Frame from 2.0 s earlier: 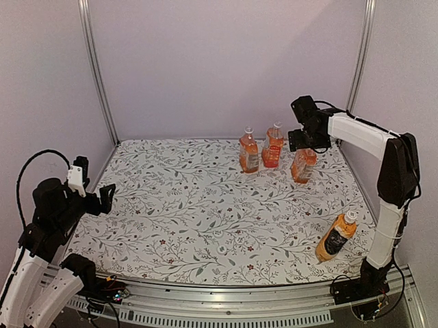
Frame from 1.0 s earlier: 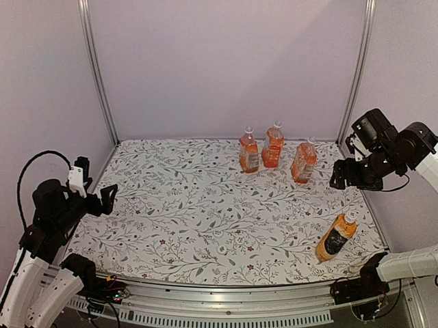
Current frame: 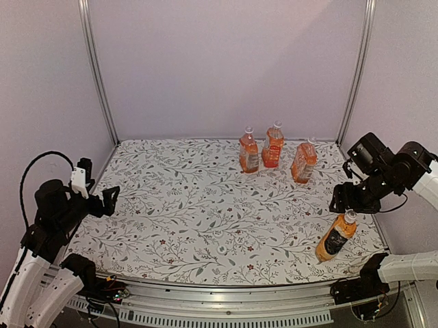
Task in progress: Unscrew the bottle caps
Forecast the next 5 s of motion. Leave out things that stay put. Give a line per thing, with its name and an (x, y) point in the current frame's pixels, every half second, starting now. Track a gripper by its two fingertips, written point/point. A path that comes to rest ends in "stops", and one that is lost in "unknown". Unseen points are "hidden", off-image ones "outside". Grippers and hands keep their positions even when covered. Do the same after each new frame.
orange bottle with dark label: (336, 237) (336, 237) (336, 237) (336, 237) (336, 237) (336, 237) (335, 239) (310, 231) (212, 197) (127, 169) (123, 174)
white bottle cap: (351, 216) (351, 216) (351, 216) (351, 216) (351, 216) (351, 216) (351, 216) (322, 199) (223, 166) (122, 134) (109, 139)
robot's left gripper: (95, 181)/(119, 187) (95, 181)/(119, 188) (117, 182)/(134, 195) (207, 147)/(213, 177) (332, 191)/(337, 222) (355, 201)/(363, 228) (356, 210)/(362, 225) (343, 213)/(345, 220) (201, 110)/(206, 118) (119, 131)/(124, 135) (112, 134)/(117, 137)
robot's right gripper: (331, 209)/(353, 209) (326, 189)/(354, 186) (336, 185)/(362, 184) (333, 176)/(360, 179) (337, 150)/(363, 155) (342, 150)/(368, 153) (340, 153)/(366, 155) (341, 153)/(365, 153) (288, 145)/(301, 133) (145, 173)/(164, 144) (103, 171)/(125, 150)

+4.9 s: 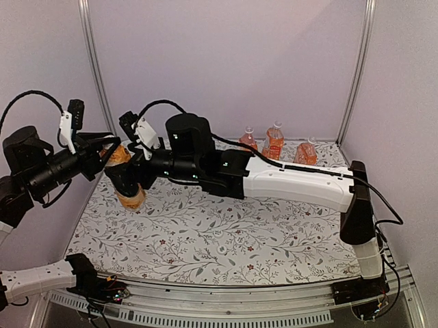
orange bottle with dark label: (124, 174) (121, 169) (130, 155) (134, 144) (131, 145) (132, 148) (135, 152) (139, 151) (139, 154) (140, 177) (142, 207)
white bottle cap: (109, 139) (110, 133) (131, 113) (141, 101) (140, 100) (149, 110) (161, 125) (173, 136) (173, 141) hidden hidden
robot's left gripper: (114, 135)/(119, 137) (112, 133)/(118, 136) (95, 133)/(115, 155) (123, 149)/(141, 173) (126, 148)/(142, 171) (131, 153)/(140, 165) (129, 154)/(137, 170) (129, 145)/(135, 161) (131, 147)/(137, 163) (136, 188)/(136, 206) (140, 209)/(137, 226)
robot's right gripper: (105, 171)/(128, 147) (108, 177)/(119, 166) (120, 155)/(130, 150) (121, 143)/(132, 140) (118, 143)/(129, 140) (114, 146)/(135, 139) (147, 138)/(174, 126) (163, 142)/(180, 138) (168, 141)/(171, 141) (167, 181)/(169, 173) (175, 205)/(168, 183)

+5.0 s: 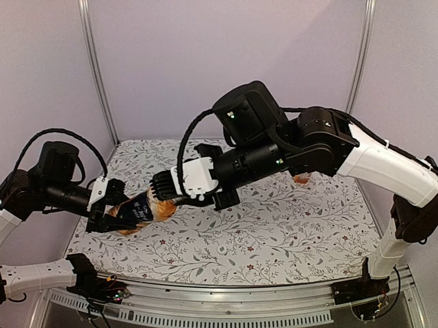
orange bottle with dark label: (142, 209) (149, 169) (145, 159) (144, 172) (142, 199) (142, 205) (148, 178) (146, 180) (142, 205) (139, 225) (140, 210)
white bottle cap: hidden (181, 154) (175, 145) (175, 159) (175, 181) hidden (178, 163) (176, 166) (175, 195) (172, 223) hidden
robot's left gripper: (140, 210)/(137, 226) (138, 172)/(141, 188) (133, 157)/(137, 173) (133, 159)/(137, 174) (137, 212)/(134, 229) (138, 203)/(137, 220) (137, 179)/(140, 194) (136, 177)/(139, 192) (137, 208)/(135, 224) (135, 224)/(131, 239) (134, 208)/(133, 224)
robot's right gripper: (174, 203)/(169, 187) (171, 180)/(185, 146) (171, 148)/(189, 148) (171, 147)/(175, 147) (172, 212)/(171, 201) (173, 217)/(172, 168) (172, 149)/(191, 145) (171, 163)/(177, 163) (174, 211)/(176, 202) (174, 225)/(169, 215) (173, 220)/(174, 170)

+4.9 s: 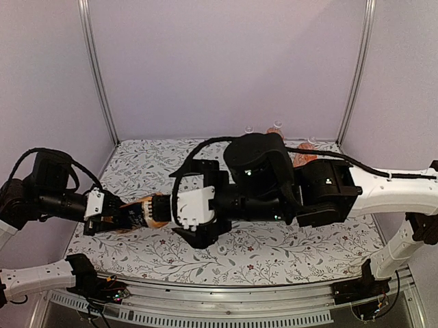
orange bottle with dark label: (139, 213) (144, 183) (144, 183) (144, 192) (145, 226) (148, 227) (144, 225) (147, 187) (146, 183) (146, 199) (147, 229)
white bottle cap: hidden (175, 170) (174, 171) (174, 184) (179, 227) (183, 229) (178, 223) (177, 177) (176, 174) hidden hidden
robot's left gripper: (134, 211)/(132, 227) (133, 183)/(136, 198) (134, 182)/(136, 197) (135, 189)/(136, 204) (138, 221)/(134, 236) (140, 221)/(136, 236) (134, 222)/(131, 236) (135, 186)/(137, 200) (134, 183)/(137, 196) (134, 185)/(137, 198) (136, 226)/(133, 239)
robot's right gripper: (172, 224)/(171, 174) (165, 162)/(181, 157) (168, 171)/(179, 170) (173, 185)/(176, 183) (182, 230)/(180, 221) (186, 229)/(183, 221) (190, 235)/(180, 190) (178, 159)/(197, 145) (167, 180)/(183, 176) (171, 178)/(176, 176) (201, 229)/(199, 217)

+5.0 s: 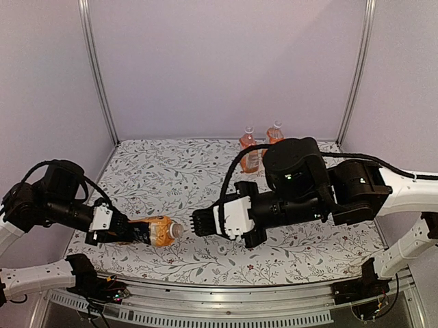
orange bottle with dark label: (147, 231) (144, 187) (131, 178) (130, 179) (131, 187) (129, 190) (167, 185) (232, 174) (264, 166) stops
robot's left gripper: (135, 227)/(133, 240) (135, 193)/(140, 204) (127, 188)/(134, 194) (130, 190)/(134, 197) (133, 198)/(135, 206) (132, 198)/(133, 207) (128, 189)/(135, 214) (125, 184)/(134, 207) stops
robot's right gripper: (202, 226)/(200, 214) (220, 175)/(224, 168) (234, 227)/(239, 223) (218, 221)/(242, 207) (130, 123)/(150, 109) (114, 156)/(123, 149) (129, 157)/(134, 153) (237, 146)/(244, 143) (260, 141)/(266, 140) (261, 145)/(268, 144) (255, 145)/(272, 143)

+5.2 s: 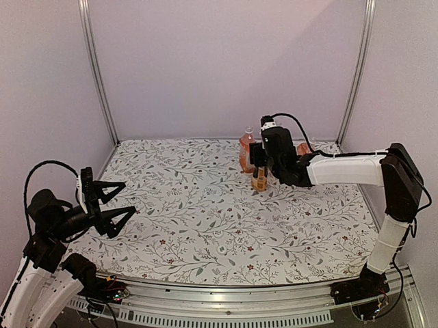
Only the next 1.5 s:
robot's left gripper: (124, 184)/(135, 207) (119, 180)/(133, 199) (85, 173)/(109, 176) (82, 175)/(106, 177)
robot's right gripper: (253, 146)/(273, 144) (252, 142)/(279, 138) (326, 148)/(354, 153) (350, 181)/(374, 192)

